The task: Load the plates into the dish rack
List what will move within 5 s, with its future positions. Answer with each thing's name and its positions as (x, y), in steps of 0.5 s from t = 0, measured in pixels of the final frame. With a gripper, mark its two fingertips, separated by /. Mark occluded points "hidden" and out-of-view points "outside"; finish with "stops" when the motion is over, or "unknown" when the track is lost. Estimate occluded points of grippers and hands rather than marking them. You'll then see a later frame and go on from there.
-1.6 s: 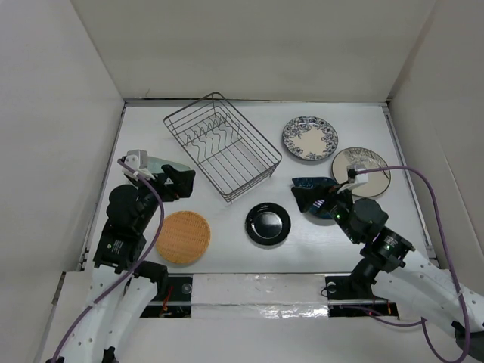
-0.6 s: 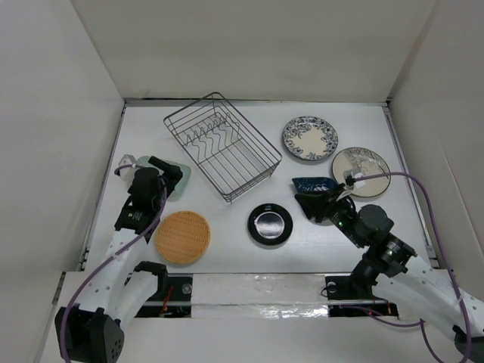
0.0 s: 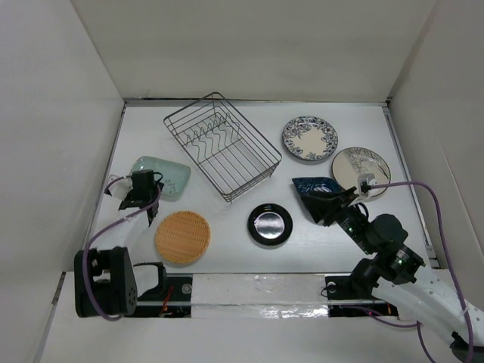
pale green rectangular plate: (160, 178) (161, 179) (160, 179) (152, 169) (165, 163) (188, 160) (197, 162) (229, 103) (234, 101) (234, 111) (235, 120)
robot's left gripper: (146, 205)/(153, 188) (152, 190)/(156, 182) (147, 192)/(147, 191) (137, 181)/(137, 181) (147, 169)/(147, 169) (170, 162)/(170, 162) (180, 165)/(181, 165) (167, 167)/(184, 167) stops
robot's right gripper: (301, 195)/(309, 191) (298, 196)/(305, 192) (295, 197)/(303, 193) (287, 201)/(298, 194) (240, 186)/(256, 176) (207, 175)/(222, 166) (205, 169)/(208, 168) (234, 117)/(239, 116) (243, 114)/(248, 112) (249, 114)/(253, 112) (243, 123)/(247, 121)

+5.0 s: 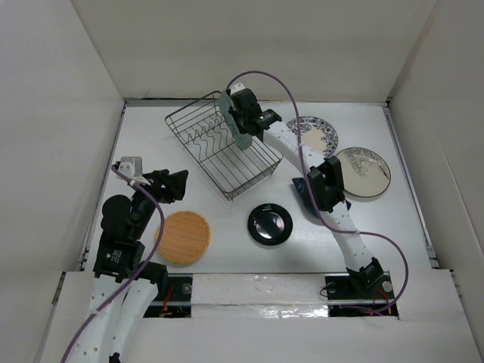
orange woven plate: (182, 237) (182, 237) (182, 237) (182, 237) (184, 232) (195, 200) (218, 124) (219, 113) (221, 120) stops
robot's right gripper: (243, 123)/(247, 121) (230, 122)/(246, 117) (235, 105)/(236, 104) (210, 229)/(222, 222) (204, 234)/(210, 234) (210, 229)/(210, 229) (238, 128)/(239, 128) (235, 106)/(235, 106) (233, 116)/(234, 116) (228, 124)/(245, 118) (281, 184)/(281, 184)

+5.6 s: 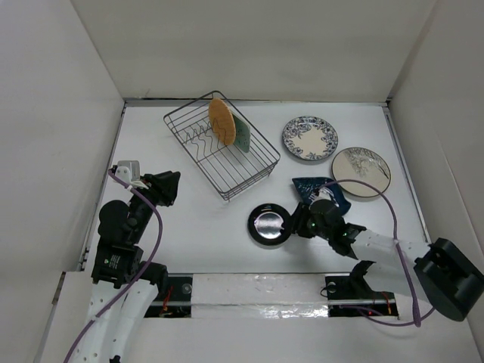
small black plate: (270, 224) (268, 179) (246, 130) (221, 122) (216, 127) stops
dark blue leaf-shaped plate: (321, 197) (321, 197) (321, 197) (321, 197) (321, 197) (321, 197) (321, 197) (321, 197) (321, 197) (314, 196) (294, 190)
robot's right gripper: (283, 223)/(291, 226) (291, 205)/(291, 205) (263, 122)/(263, 122) (239, 108)/(239, 108) (229, 114)/(229, 114) (231, 126)/(231, 126) (229, 134)/(242, 130) (320, 168)/(320, 168) (350, 184)/(364, 198) (326, 193)/(339, 203) (307, 197)/(322, 205)

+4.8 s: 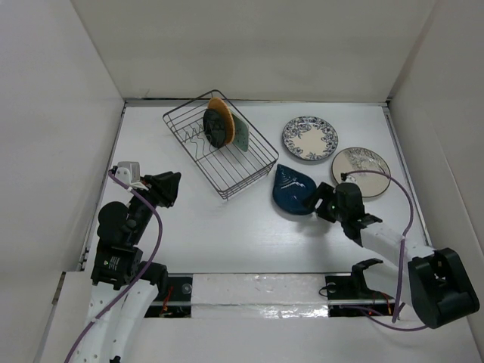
dark blue leaf-shaped plate: (294, 191) (293, 190) (291, 190) (271, 158) (230, 126) (207, 119) (205, 127) stops
robot's right gripper: (304, 200)/(318, 208) (303, 191)/(314, 196) (311, 190)/(311, 191) (312, 162)/(313, 162) (237, 101)/(238, 101) (221, 104)/(222, 104) (216, 110)/(216, 109) (215, 119)/(216, 118) (211, 133)/(222, 130) (267, 121)/(267, 121) (366, 183)/(372, 193)

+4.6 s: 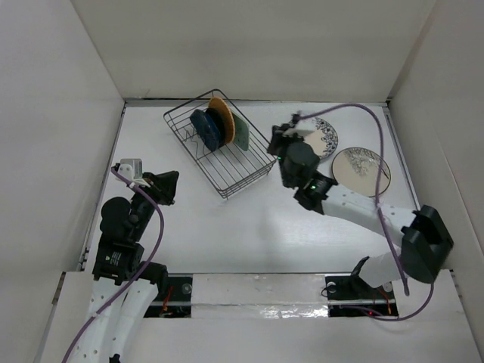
cream plate with tree pattern: (361, 172) (360, 169) (359, 167) (363, 165) (359, 159) (310, 138) (219, 112) (204, 115) (193, 118) (195, 121) (197, 125)
robot's right gripper: (276, 125)/(276, 125) (367, 185)/(374, 196) (366, 180)/(367, 191) (364, 188)/(364, 188) (376, 178)/(376, 178) (330, 149)/(330, 149) (245, 113)/(245, 113) (219, 105)/(219, 105) (205, 118)/(205, 118) (209, 126)/(210, 126) (208, 127)/(224, 125)

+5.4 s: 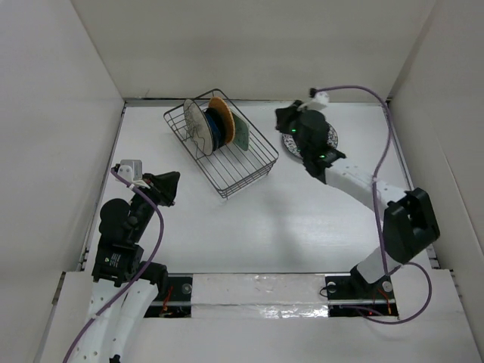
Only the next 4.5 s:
blue floral plate: (310, 138) (310, 138) (307, 135) (311, 136) (230, 87) (188, 109) (187, 116) (191, 125) (194, 129) (194, 129)
robot's left gripper: (177, 170)/(177, 171) (176, 170)/(179, 171) (176, 170)/(180, 171) (175, 170)/(180, 170) (174, 170)/(178, 171) (161, 169)/(165, 169) (159, 169)/(164, 169) (160, 169)/(164, 169) (161, 169)/(166, 169) (165, 168)/(177, 168)
robot's right gripper: (279, 109)/(279, 109) (324, 151)/(330, 161) (317, 149)/(318, 153) (323, 150)/(323, 151) (264, 95)/(265, 95) (210, 105)/(211, 105) (206, 112)/(207, 111) (205, 122)/(206, 122) (197, 134)/(210, 131) (259, 136)/(259, 136)

